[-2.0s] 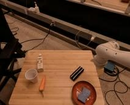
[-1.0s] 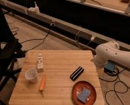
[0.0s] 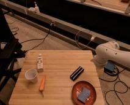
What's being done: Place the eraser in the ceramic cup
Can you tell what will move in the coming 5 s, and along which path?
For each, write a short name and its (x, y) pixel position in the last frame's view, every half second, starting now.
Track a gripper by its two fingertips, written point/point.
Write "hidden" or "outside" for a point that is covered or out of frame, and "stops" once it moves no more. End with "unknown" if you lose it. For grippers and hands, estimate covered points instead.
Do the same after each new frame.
black eraser with white stripes: (77, 74) (77, 74) (77, 74) (77, 74) (77, 74) (77, 74) (77, 74) (77, 74) (77, 74) (76, 73) (74, 69)
robot's right gripper: (98, 75)/(92, 62) (98, 75)/(91, 61) (91, 76)/(82, 64) (84, 79)/(75, 68) (82, 80)/(72, 69) (82, 78)/(72, 68) (81, 78)/(70, 68) (79, 79)/(69, 69) (78, 78)/(69, 71) (74, 76)/(71, 74) (71, 71)/(71, 71)

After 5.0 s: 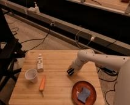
black eraser with white stripes: (74, 69) (69, 64) (66, 62) (66, 62) (56, 61) (48, 60) (45, 63) (42, 64) (34, 66) (26, 71) (21, 74)
robot's right gripper: (71, 71)/(71, 71) (67, 65)/(67, 64) (65, 63)/(64, 62) (64, 63)/(63, 62) (55, 61)/(54, 61) (47, 60)/(47, 59) (44, 63)/(44, 63) (42, 65)/(41, 64) (33, 66)/(33, 65) (26, 71)/(25, 70) (20, 75)/(20, 74)

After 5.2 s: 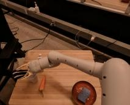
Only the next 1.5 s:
black eraser with white stripes: (20, 74) (22, 73) (24, 72) (29, 73)
robot's right gripper: (20, 74)/(20, 73) (22, 75)/(20, 70) (25, 78)/(23, 64) (27, 80)/(24, 65)

